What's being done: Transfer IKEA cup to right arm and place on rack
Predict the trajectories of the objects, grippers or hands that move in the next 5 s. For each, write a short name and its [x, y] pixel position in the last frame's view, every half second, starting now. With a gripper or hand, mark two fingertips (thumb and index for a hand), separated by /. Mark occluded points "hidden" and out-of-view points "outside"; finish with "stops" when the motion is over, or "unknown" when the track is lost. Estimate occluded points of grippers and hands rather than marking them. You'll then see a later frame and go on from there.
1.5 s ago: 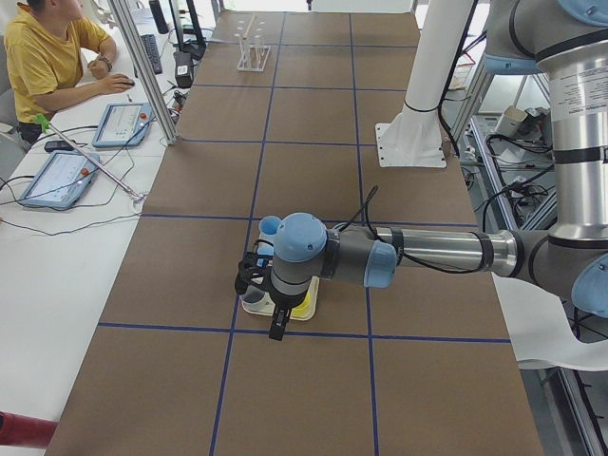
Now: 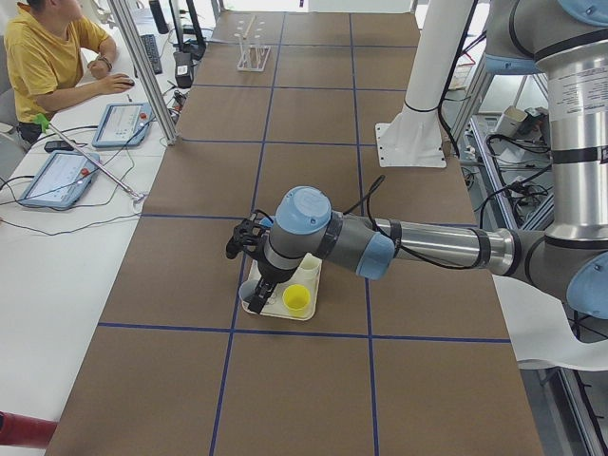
grey cup: [253, 294] [253, 294] [253, 294] hidden hidden hidden hidden hidden hidden hidden [219, 219]
robot's left gripper: [255, 307]/[272, 276] [230, 284]/[252, 257] [212, 274]/[239, 251] [226, 277]/[251, 255] [227, 298]/[249, 275] [237, 306]/[256, 285] [235, 307]/[251, 290] [238, 302]/[245, 295] [246, 293]/[247, 292] [242, 285]/[243, 284] [218, 263]/[219, 262]
robot's right gripper: [301, 6]/outside [293, 2]/outside [290, 7]/outside [286, 30]/[283, 25] [289, 42]/[286, 38] [290, 45]/[287, 40] [291, 45]/[287, 41] [291, 45]/[288, 41] [292, 45]/[288, 41] [290, 42]/[284, 39] [288, 43]/[280, 41]

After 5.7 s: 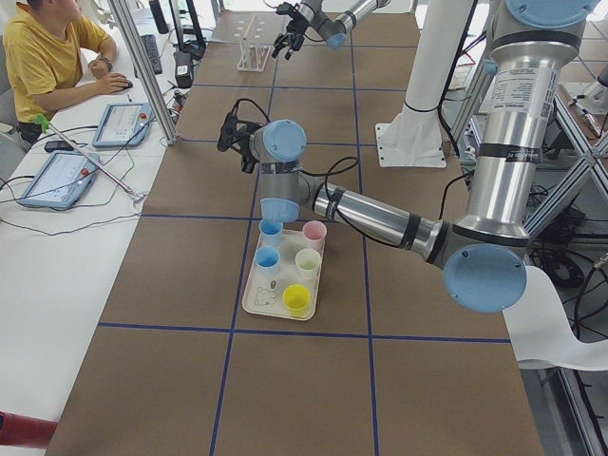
grey cup: [250, 141] [274, 113] [298, 86] [303, 83] [305, 83] [305, 84] [305, 85] [305, 85] [305, 85] [300, 82] [282, 75]
hand on the right: [122, 78]/[132, 83] [113, 68]/[123, 73] [105, 57]/[114, 63] [120, 56]/[130, 59] [126, 61]/[138, 63] [124, 70]/[136, 74] [123, 78]/[134, 83] stops
robot's left gripper: [244, 153]/[245, 152] [276, 108]/[276, 107] [300, 96]/[300, 96] [307, 92]/[307, 91] [306, 94]/[306, 93] [306, 97]/[306, 96] [306, 97]/[306, 96] [306, 97]/[306, 96] [307, 98]/[306, 92] [305, 106]/[305, 84] [284, 131]/[286, 104]
robot's right gripper: [286, 58]/[273, 56] [306, 80]/[287, 75] [318, 88]/[297, 83] [320, 88]/[298, 84] [321, 88]/[300, 84] [322, 87]/[301, 84] [321, 88]/[301, 85] [319, 89]/[303, 87] [319, 90]/[304, 88] [319, 90]/[304, 88] [304, 92]/[291, 88]

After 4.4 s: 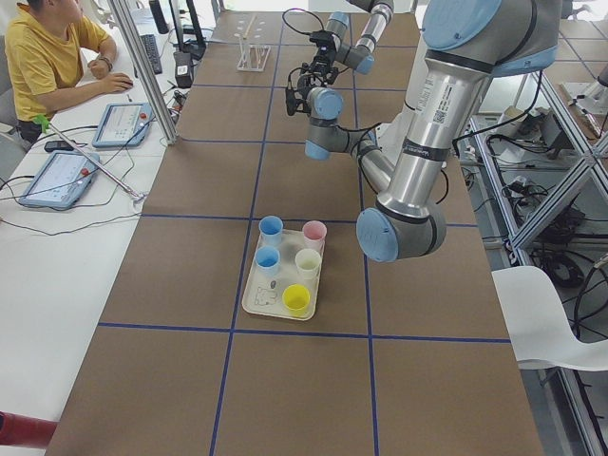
grey cup: [305, 85] [287, 77] [269, 70] hidden hidden hidden hidden hidden [239, 21] [240, 24] [240, 28]
robot's left gripper: [307, 103]/[306, 85] [292, 120]/[292, 93] [267, 163]/[275, 136] [246, 211]/[262, 186] [243, 232]/[262, 208] stops
robot's right gripper: [319, 90]/[304, 88] [311, 91]/[297, 88] [280, 81]/[269, 74] [260, 47]/[249, 37] [260, 11]/[249, 3] outside outside [241, 3]/[229, 1] [242, 9]/[231, 8] [244, 12]/[233, 12] [245, 15]/[233, 15]

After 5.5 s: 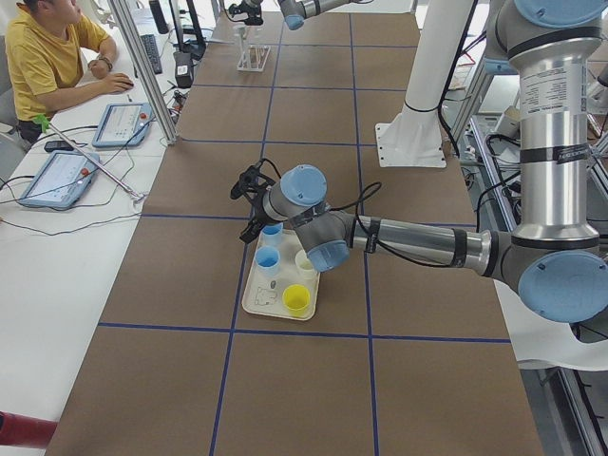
light blue cup: [268, 260] [268, 260] [268, 260] [268, 260] [268, 260] [268, 260] [267, 259] [263, 254] [261, 229] [261, 180] [278, 131]
robot's left gripper: [245, 234]/[263, 209] [245, 235]/[263, 210] [238, 243]/[257, 219] [231, 267]/[250, 243] [251, 269]/[265, 245] [260, 272]/[271, 250] [261, 270]/[267, 257] [263, 262]/[263, 262] [250, 254]/[250, 254] [255, 202]/[256, 201] [279, 135]/[279, 135]
robot's right gripper: [249, 16]/[233, 15] [246, 15]/[229, 13] [249, 26]/[232, 16] [267, 48]/[252, 37] [283, 64]/[268, 54] [284, 64]/[270, 55] [284, 64]/[270, 55] [284, 65]/[270, 55] [287, 69]/[272, 60] [295, 80]/[278, 73] [309, 95]/[290, 90]

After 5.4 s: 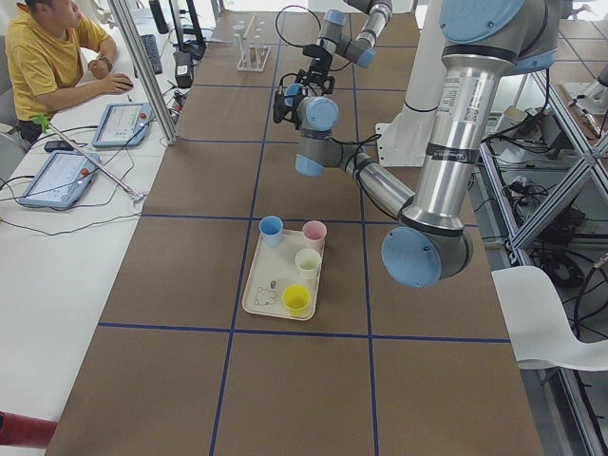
light blue cup: [295, 96] [304, 89] [306, 90] [307, 91] stops
hand on the right: [123, 78]/[134, 84] [123, 78]/[134, 84] [123, 78]/[134, 84] [123, 78]/[135, 84] [123, 78]/[134, 83] [121, 75]/[131, 80] [116, 71]/[126, 77] [111, 66]/[121, 73] [107, 66]/[117, 73] stops
robot's left gripper: [296, 106]/[296, 106] [306, 100]/[306, 99] [306, 105]/[307, 104] [310, 103]/[310, 103] [311, 103]/[311, 103] [313, 106]/[313, 106] [314, 107]/[314, 106] [313, 107]/[313, 106] [313, 108]/[313, 107] [313, 108]/[313, 107] [311, 115]/[312, 95]

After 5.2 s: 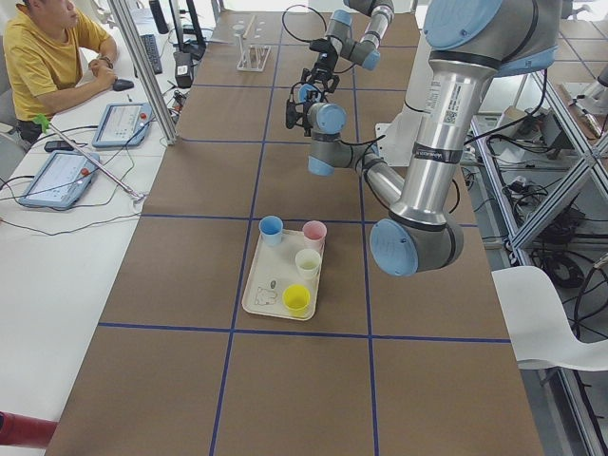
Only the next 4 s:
light blue cup: [308, 95] [284, 78] [265, 55] [255, 18] [248, 7] [242, 3] [238, 2] [238, 6] [238, 9]
hand on the right: [106, 66]/[116, 73] [106, 65]/[115, 73] [104, 60]/[114, 67] [99, 43]/[108, 49] [88, 32]/[96, 33] [76, 22]/[82, 17] [71, 18]/[76, 10] [73, 20]/[79, 12] [75, 21]/[81, 13]
robot's left gripper: [305, 124]/[306, 99] [277, 167]/[284, 141] [249, 212]/[264, 188] [247, 227]/[265, 204] stops
robot's right gripper: [320, 100]/[305, 97] [296, 92]/[283, 85] [272, 61]/[260, 51] [262, 17]/[249, 8] outside outside outside outside [243, 3]/[232, 4]

